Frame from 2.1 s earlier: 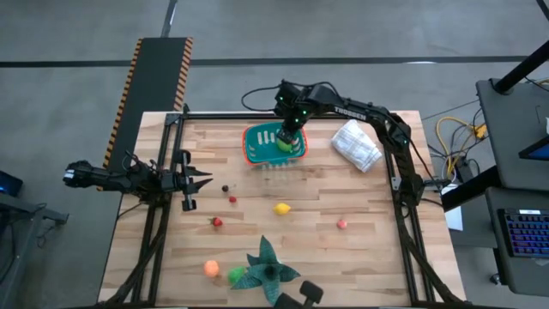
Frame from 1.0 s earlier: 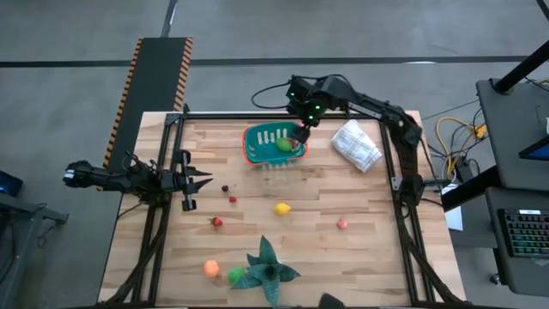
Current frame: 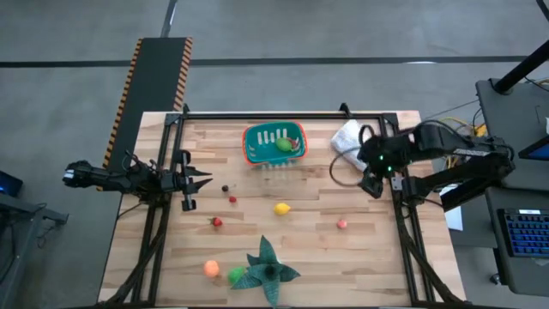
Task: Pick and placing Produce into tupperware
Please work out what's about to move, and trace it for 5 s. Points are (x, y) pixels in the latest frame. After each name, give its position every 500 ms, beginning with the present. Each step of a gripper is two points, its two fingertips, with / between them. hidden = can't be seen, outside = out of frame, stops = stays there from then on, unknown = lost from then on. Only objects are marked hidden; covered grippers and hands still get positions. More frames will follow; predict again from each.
small pink fruit: (341, 224) (341, 224) (341, 224) hidden hidden (341, 224) (341, 223) (341, 223) (339, 224) (330, 223) (325, 220)
robot's right gripper: (359, 185)/(364, 174) (354, 205)/(359, 192) (345, 219)/(348, 205) (338, 227)/(341, 215) (338, 230)/(342, 219) (339, 231)/(344, 220) (340, 227)/(342, 220) (340, 225)/(341, 223) (337, 227)/(338, 224) (327, 226)/(328, 223) (322, 220)/(321, 216)

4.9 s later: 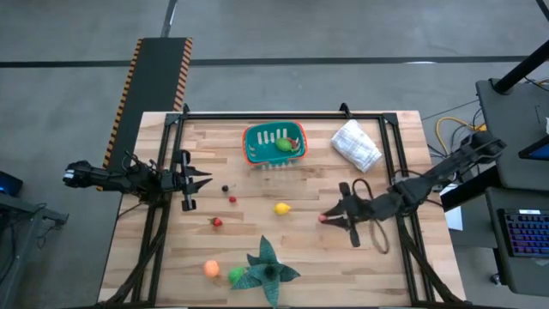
small pink fruit: (323, 218) (334, 227) (335, 227) (329, 206) (329, 175) (345, 146) (350, 143) (349, 146) (333, 144) (317, 142) (299, 137)
robot's right gripper: (321, 221)/(321, 217) (333, 230)/(331, 226) (334, 230)/(333, 225) (327, 208)/(327, 204) (327, 176)/(328, 173) (341, 146)/(344, 144) (348, 142)/(351, 140) (350, 146)/(353, 145) (345, 146)/(348, 145) (319, 143)/(322, 143) (298, 138)/(301, 136)

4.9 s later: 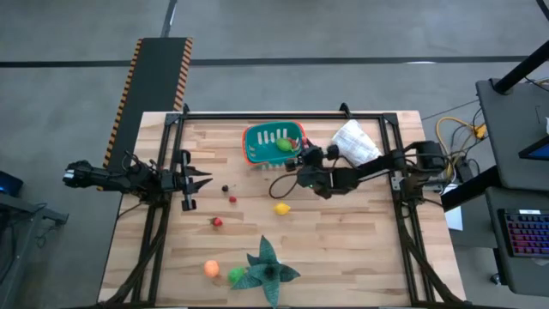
small pink fruit: (305, 140) (281, 135) (279, 130) (285, 128) (288, 130) (289, 133) stops
robot's right gripper: (302, 140)/(305, 139) (276, 134)/(279, 132) (278, 133)/(279, 131) (285, 129)/(287, 127) (286, 131)/(289, 127) (284, 130)/(288, 124) (292, 156)/(290, 149) (323, 186)/(322, 180) (337, 191)/(336, 186) (333, 194)/(332, 185) (315, 204)/(316, 185)

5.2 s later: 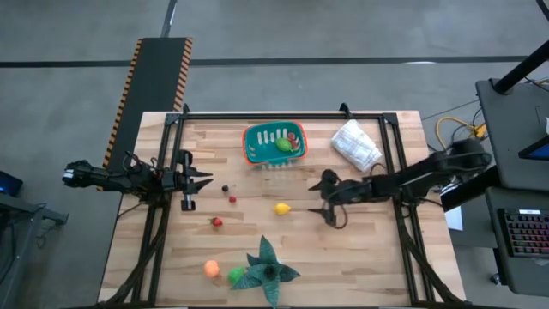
yellow lemon: (281, 209) (281, 209) (281, 209) (281, 209) (281, 209) (281, 209) (281, 209) (281, 208) (283, 199) (287, 187) (301, 176)
robot's right gripper: (308, 209)/(308, 190) (296, 215)/(296, 198) (287, 217)/(287, 199) (280, 218)/(280, 201) (278, 219)/(278, 201) (278, 218)/(278, 201) (278, 215)/(278, 203) (278, 213)/(278, 203) (277, 207)/(277, 197) (283, 191)/(284, 180) (298, 175)/(300, 163)

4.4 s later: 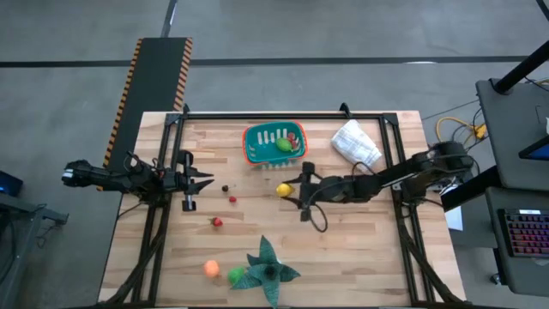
yellow lemon: (284, 190) (299, 178) (313, 167) (321, 171) (325, 176) (325, 176) (321, 174) (317, 171) (304, 161) (289, 148) (283, 136)
robot's right gripper: (281, 195)/(282, 184) (294, 177)/(297, 165) (310, 172)/(312, 160) (317, 177)/(319, 165) (321, 181)/(324, 171) (320, 183)/(322, 173) (313, 186)/(314, 175) (313, 179)/(315, 167) (301, 162)/(303, 150) (286, 153)/(287, 142) (277, 142)/(279, 132)

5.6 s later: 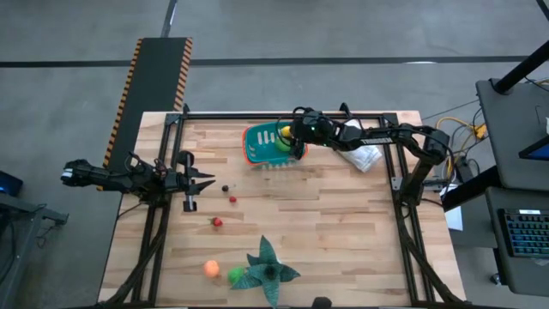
green lime: (284, 144) (284, 144) (284, 144) (282, 145) (273, 150) (264, 154) stops
robot's right gripper: (285, 136)/(288, 127) (286, 136)/(289, 127) (285, 136)/(289, 127) (285, 136)/(290, 127) (285, 136)/(291, 124) (281, 132)/(288, 117) (293, 139)/(292, 119) (332, 166)/(328, 145) (337, 178)/(334, 159) (345, 185)/(342, 168) (345, 186)/(342, 169)

